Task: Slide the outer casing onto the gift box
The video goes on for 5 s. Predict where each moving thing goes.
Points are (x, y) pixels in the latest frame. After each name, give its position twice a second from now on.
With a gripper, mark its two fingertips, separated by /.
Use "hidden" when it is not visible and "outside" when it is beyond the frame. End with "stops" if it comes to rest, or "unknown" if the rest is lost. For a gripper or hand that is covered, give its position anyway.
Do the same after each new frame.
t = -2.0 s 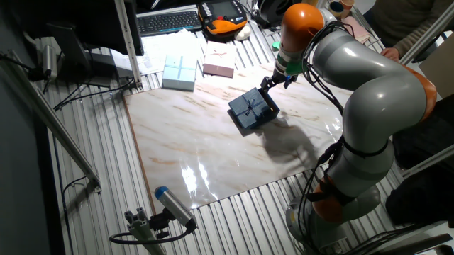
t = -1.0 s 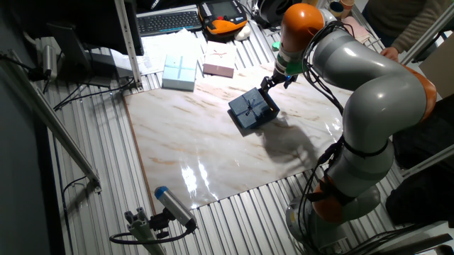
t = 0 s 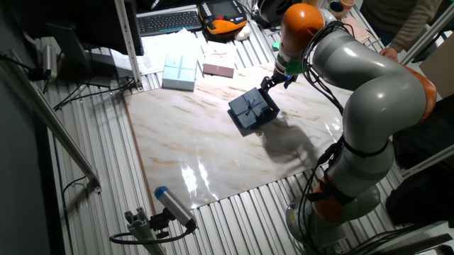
gripper: (265, 92)/(283, 87) (267, 92)/(280, 89) (271, 92)/(277, 91) (274, 91)/(274, 91) (274, 91)/(274, 91) (274, 92)/(274, 92) (274, 91)/(274, 91) (273, 91)/(273, 91) (273, 92)/(273, 92) (271, 92)/(271, 92) (261, 98)/(261, 98)

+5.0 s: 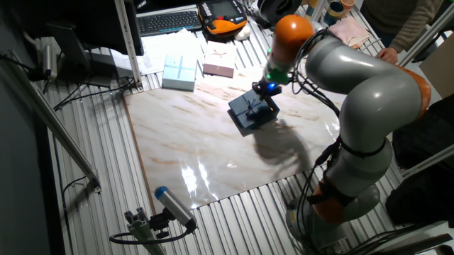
gripper: (261, 98)/(261, 98) (254, 102)/(254, 102) (250, 107)/(250, 107) (250, 108)/(250, 108) (252, 108)/(252, 108) (252, 108)/(252, 108) (250, 108)/(250, 108) (240, 114)/(240, 114) (234, 118)/(234, 118) stops

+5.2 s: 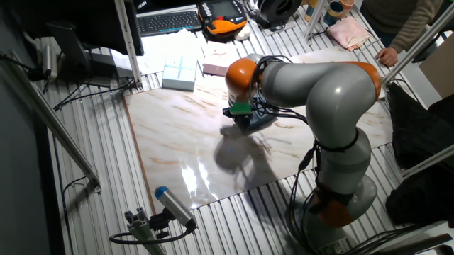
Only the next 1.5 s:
gripper: (235, 118)/(235, 118) (238, 115)/(238, 115) (241, 113)/(241, 113) (243, 111)/(243, 111)

